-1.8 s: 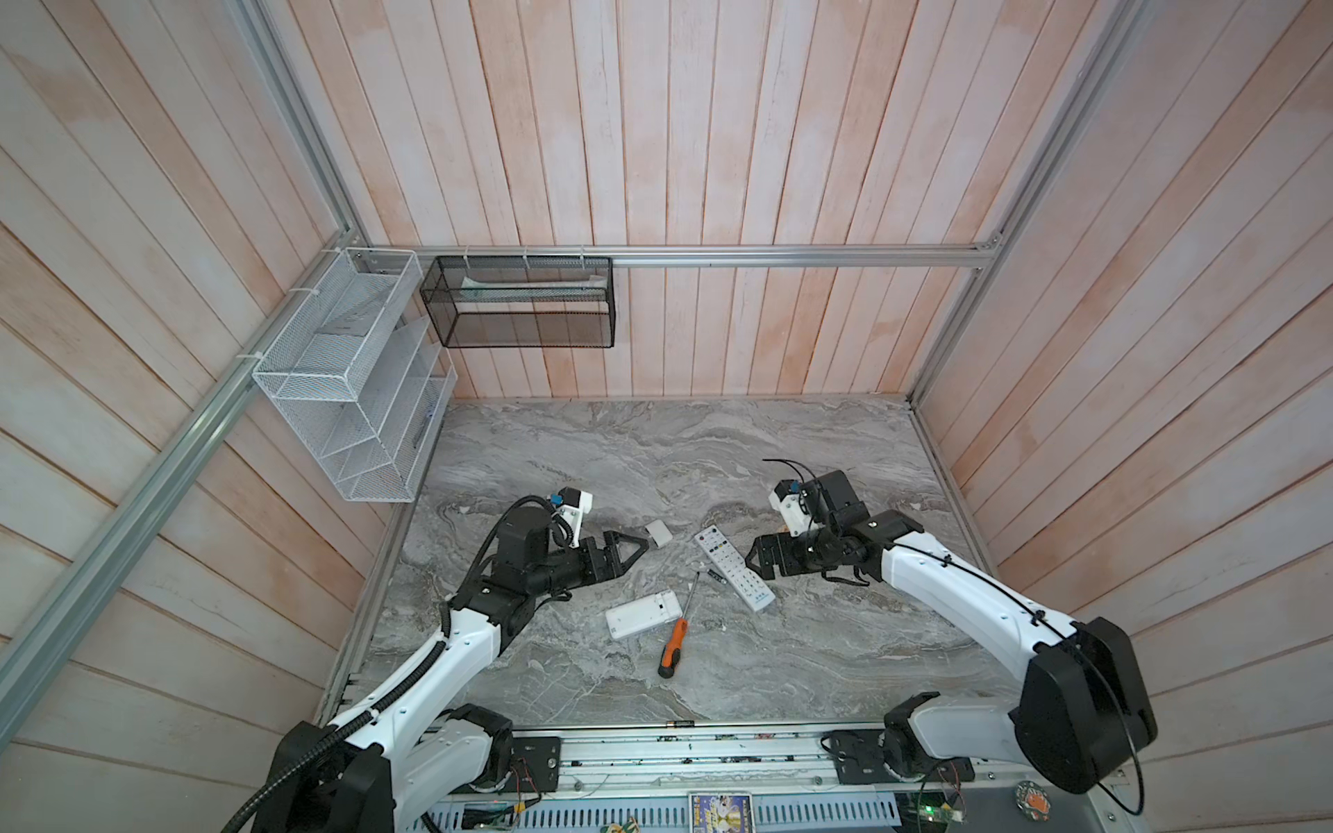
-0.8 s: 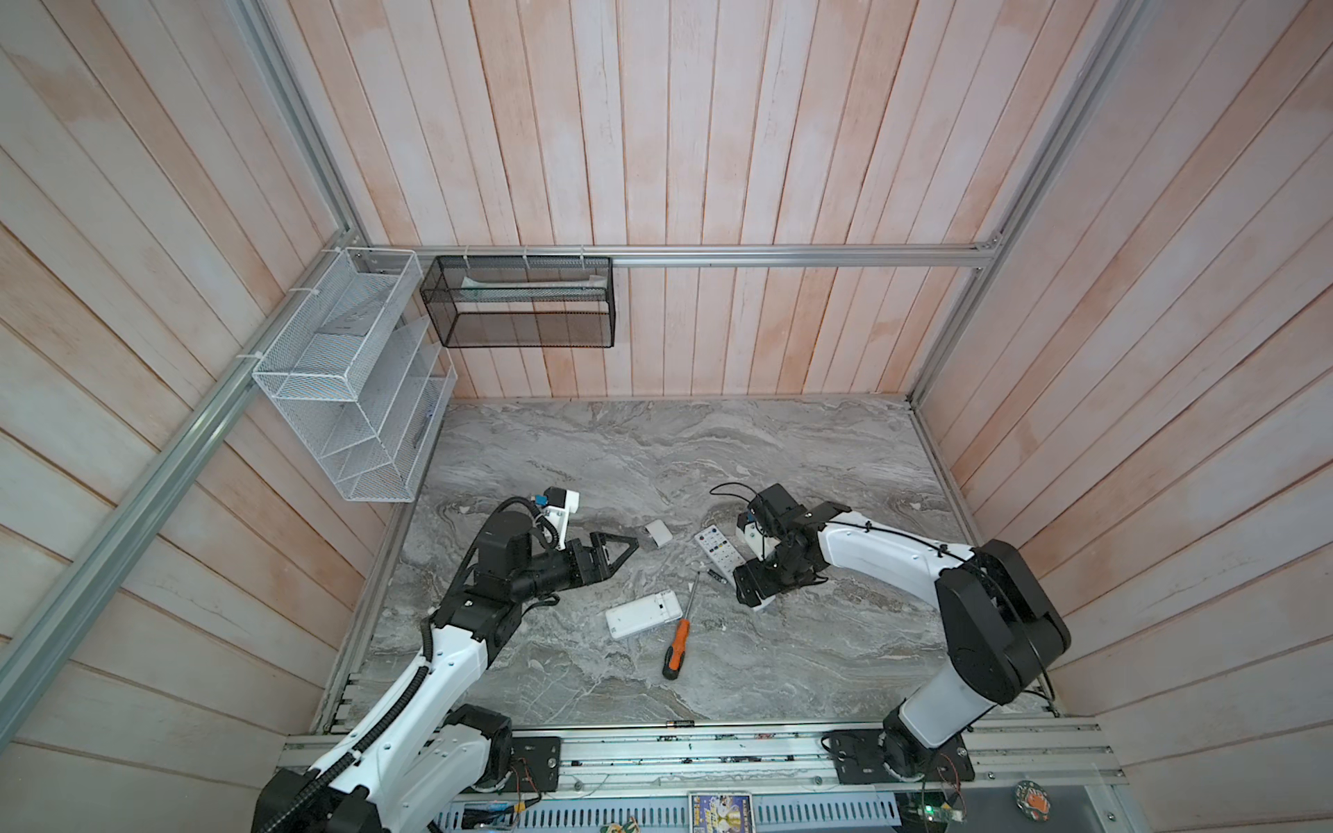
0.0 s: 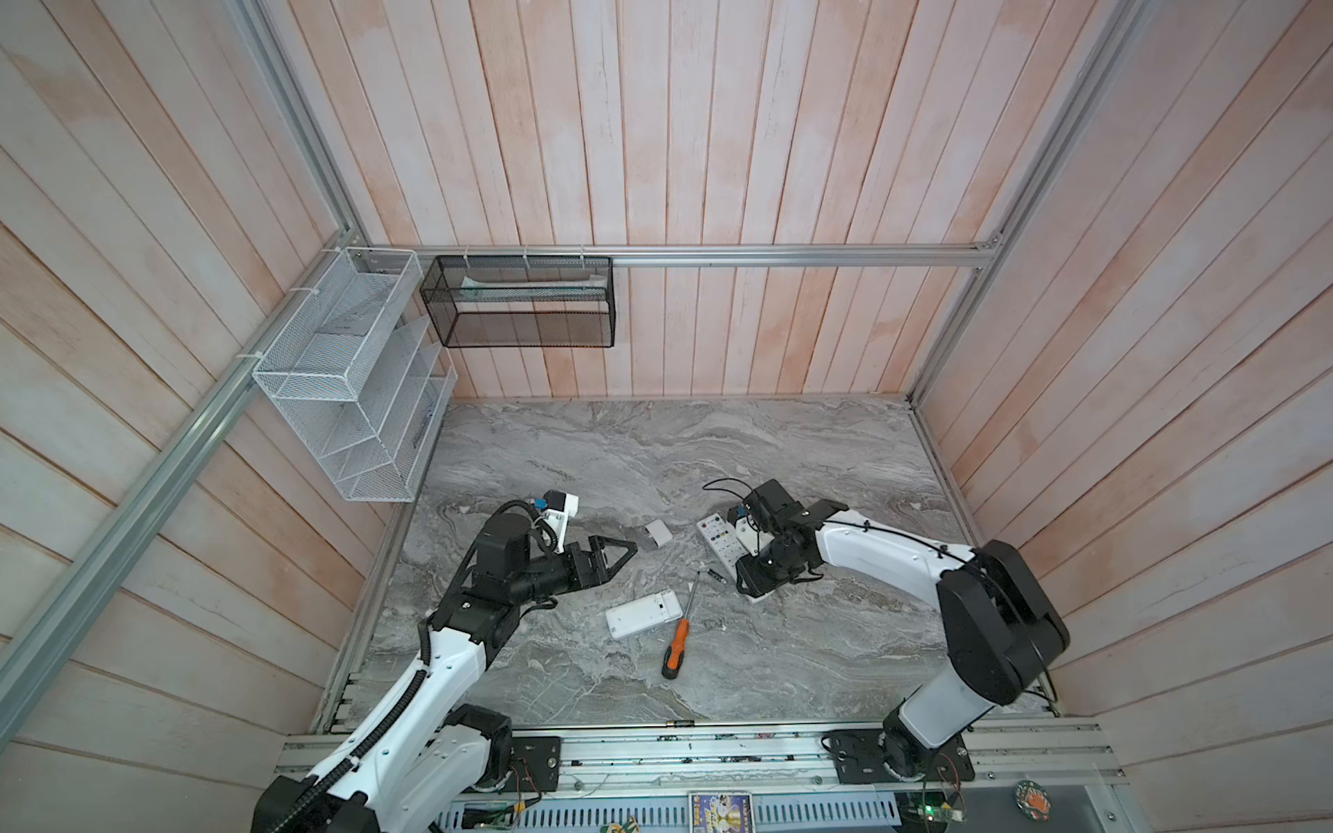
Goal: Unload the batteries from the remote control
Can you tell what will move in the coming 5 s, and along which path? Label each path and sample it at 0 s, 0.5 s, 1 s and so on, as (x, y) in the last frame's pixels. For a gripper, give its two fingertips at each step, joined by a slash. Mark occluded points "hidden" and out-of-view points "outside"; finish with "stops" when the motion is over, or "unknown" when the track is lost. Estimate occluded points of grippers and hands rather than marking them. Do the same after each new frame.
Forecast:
long white remote control: (731, 554) (673, 516) (668, 516) (664, 516) (656, 512) (647, 517) (644, 521) (644, 521) (665, 486) (669, 504) (669, 531)
small white battery cover: hidden hidden hidden hidden hidden (679, 548) (679, 548) (679, 548) (697, 513) (705, 527) (706, 550)
robot's left gripper: (606, 556)/(635, 548) (624, 514)/(641, 515) (645, 496)/(647, 508) (657, 492)/(657, 497) (650, 486)/(654, 485) (626, 504)/(631, 489) (623, 506)/(627, 490) (622, 506)/(625, 489) (612, 514)/(622, 489) (618, 507)/(620, 500) (624, 514)/(623, 511)
robot's right gripper: (740, 588)/(758, 579) (689, 556)/(693, 549) (686, 563)/(680, 557) (680, 566)/(675, 561) (688, 530)/(694, 519) (663, 549)/(692, 519) (656, 545)/(676, 526) (657, 542)/(664, 534) (683, 517)/(688, 512) (702, 530)/(701, 528) (701, 550)/(700, 549)

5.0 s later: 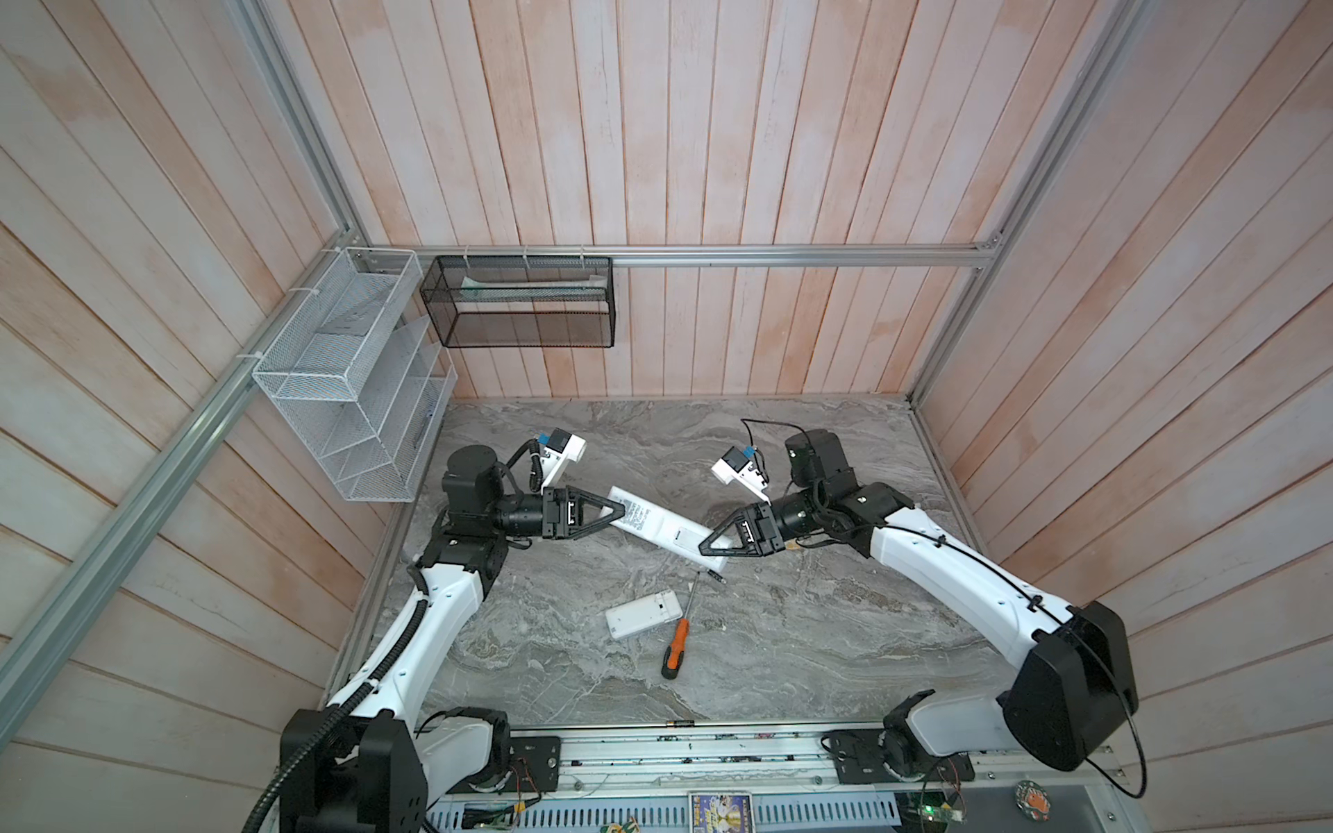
long white remote control: (669, 531) (660, 544) (658, 541) (636, 551) (629, 559) stops
small white battery cover: (706, 550) (700, 560) (700, 556) (669, 561) (658, 565) stops
robot's left gripper: (624, 514)/(623, 511) (633, 520)/(633, 519) (630, 520)/(631, 519) (612, 541)/(616, 539) (609, 547)/(614, 544) stops
robot's right gripper: (701, 550)/(700, 549) (695, 560)/(694, 559) (703, 530)/(712, 528) (686, 531)/(718, 529) (660, 549)/(694, 550) (649, 553)/(683, 555) (642, 564)/(677, 567) stops

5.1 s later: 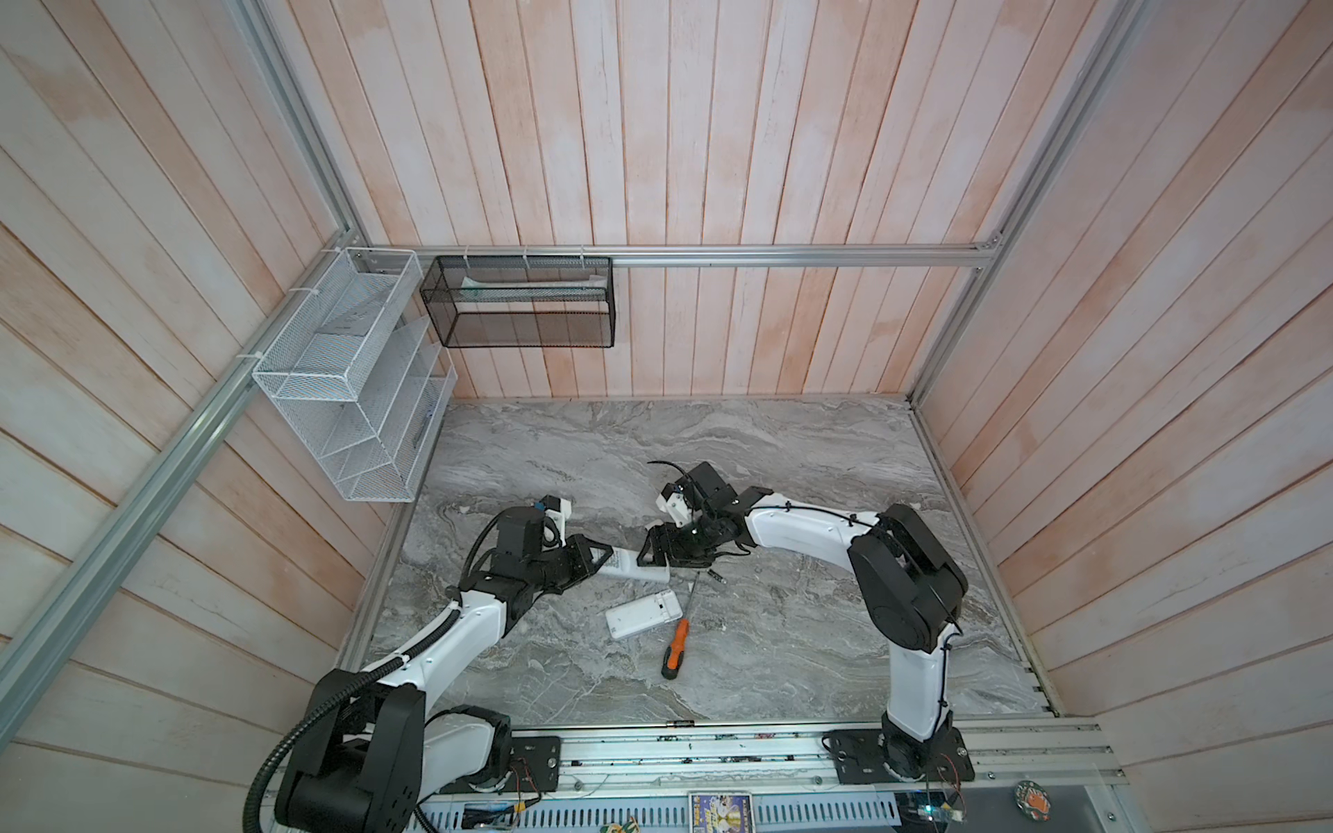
small white battery cover: (654, 569) (658, 564) (685, 562) (704, 560) (704, 560) (704, 560) hidden hidden hidden hidden (704, 560)
orange-handled screwdriver: (679, 631) (679, 631) (679, 631) (679, 631) (679, 631) (679, 631) (679, 631) (684, 626) (695, 616) (706, 605) (705, 574)
robot's left gripper: (606, 554)/(611, 551) (610, 550)/(617, 548) (609, 544)/(616, 542) (609, 543)/(616, 542) (598, 553)/(604, 550) (588, 589)/(608, 575) (563, 585)/(600, 565) (556, 583)/(595, 563) (556, 583)/(595, 563) (557, 581)/(596, 562) (592, 551)/(617, 538)
robot's right gripper: (639, 563)/(668, 564) (647, 561)/(680, 556) (676, 549)/(713, 544) (686, 544)/(723, 542) (698, 581)/(734, 583) (686, 593)/(723, 593) (667, 629)/(707, 621) (666, 649)/(698, 638) (686, 651)/(704, 644) (713, 639)/(724, 636) (704, 584)/(712, 579)

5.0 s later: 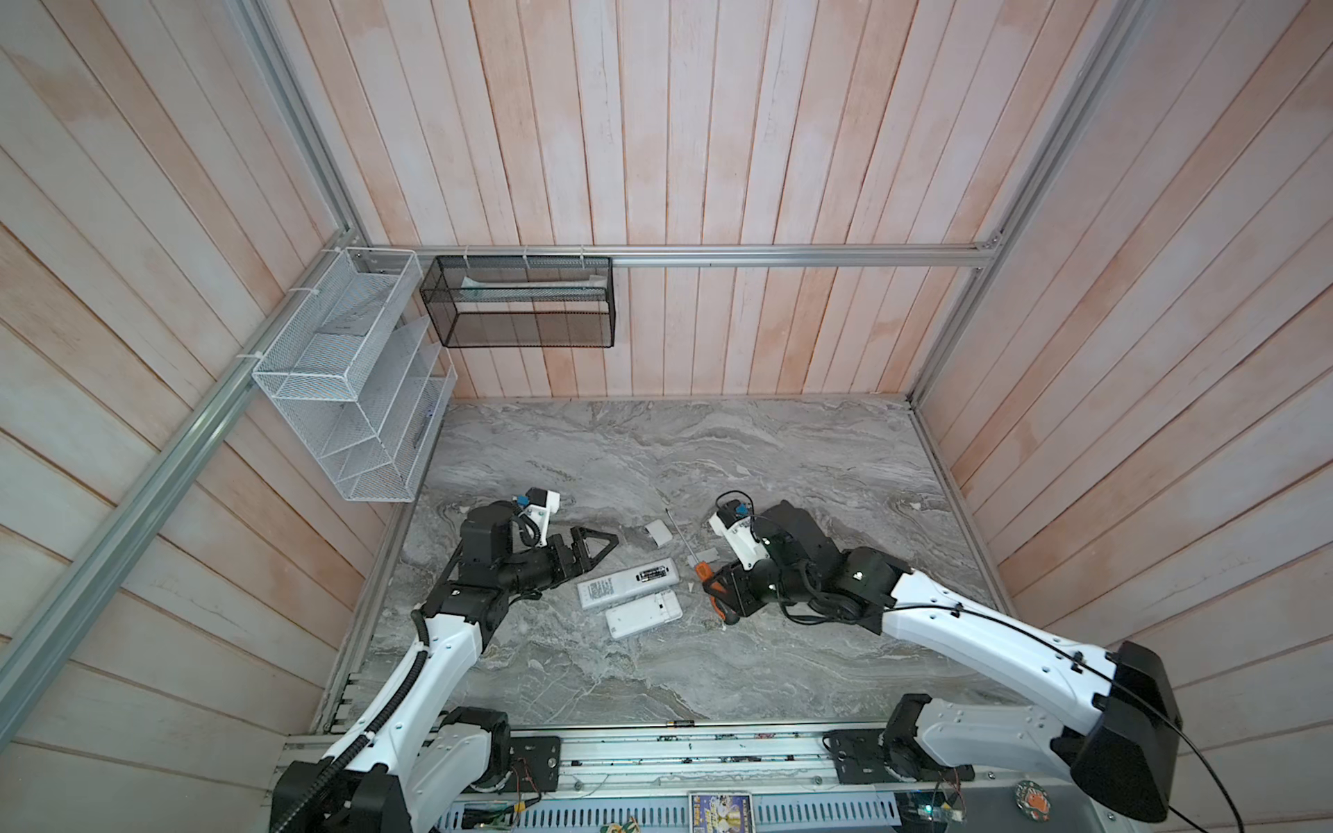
orange-handled screwdriver: (706, 575) (683, 558) (679, 566) (679, 568) (683, 546) (674, 523) (667, 513) (666, 512) (665, 511) (681, 509) (706, 519)
robot's left gripper: (589, 554)/(616, 540) (628, 521)/(636, 524) (654, 511)/(652, 522) (660, 510)/(660, 510) (654, 484)/(654, 484) (620, 477)/(620, 475) (612, 480)/(612, 479) (612, 479)/(612, 477) (612, 478)/(612, 477) (606, 490)/(606, 472) (561, 527)/(590, 503)
robot's right gripper: (705, 586)/(713, 581) (691, 576)/(692, 571) (689, 585)/(687, 581) (691, 587)/(689, 583) (716, 531)/(717, 518) (705, 521)/(715, 520) (676, 516)/(684, 515) (673, 516)/(677, 517) (672, 515)/(675, 516) (677, 518)/(680, 518) (721, 521)/(727, 521)

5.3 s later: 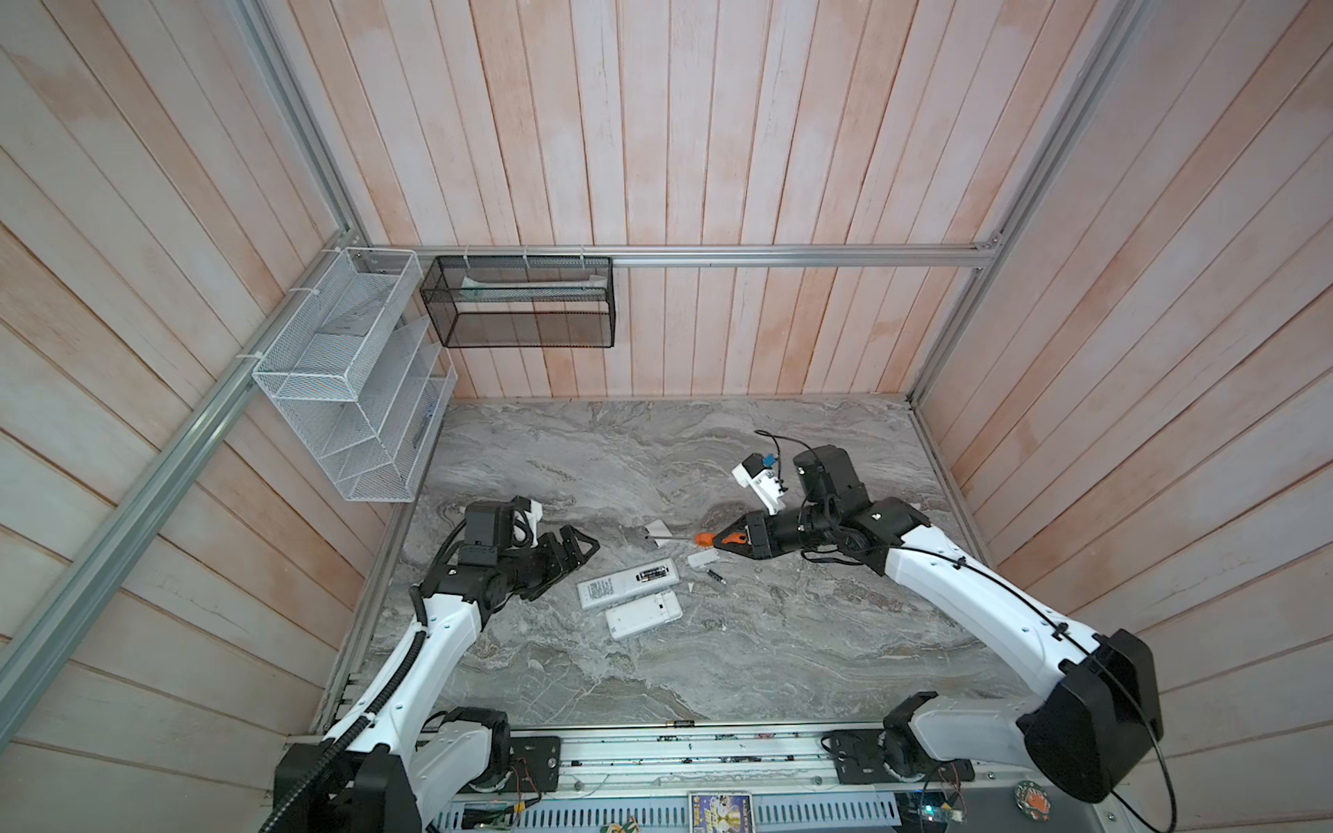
long white remote control: (627, 583) (627, 583) (627, 583) (627, 583) (627, 583) (629, 584) (643, 587) (657, 591) (673, 635) (675, 651) (675, 650)
orange-handled screwdriver: (706, 539) (711, 543) (717, 547) (726, 551) (723, 546) (724, 545) (734, 537) (744, 528) (757, 555) (763, 598) (763, 629)
robot's left gripper: (564, 569)/(597, 545) (562, 567)/(603, 550) (589, 537)/(625, 570) (580, 576)/(598, 620) (579, 578)/(592, 616) (590, 582)/(599, 610) (596, 583)/(603, 606) (613, 576)/(618, 601) (637, 621)/(637, 649) (635, 644)/(639, 671) (635, 642)/(639, 670)
robot's right gripper: (714, 543)/(721, 541) (704, 568)/(710, 561) (733, 549)/(740, 543) (737, 557)/(743, 550) (733, 552)/(739, 544) (734, 551)/(739, 544) (738, 547)/(745, 540) (754, 531)/(762, 527) (767, 554)/(776, 552) (774, 597)/(784, 594) (773, 631)/(783, 629)

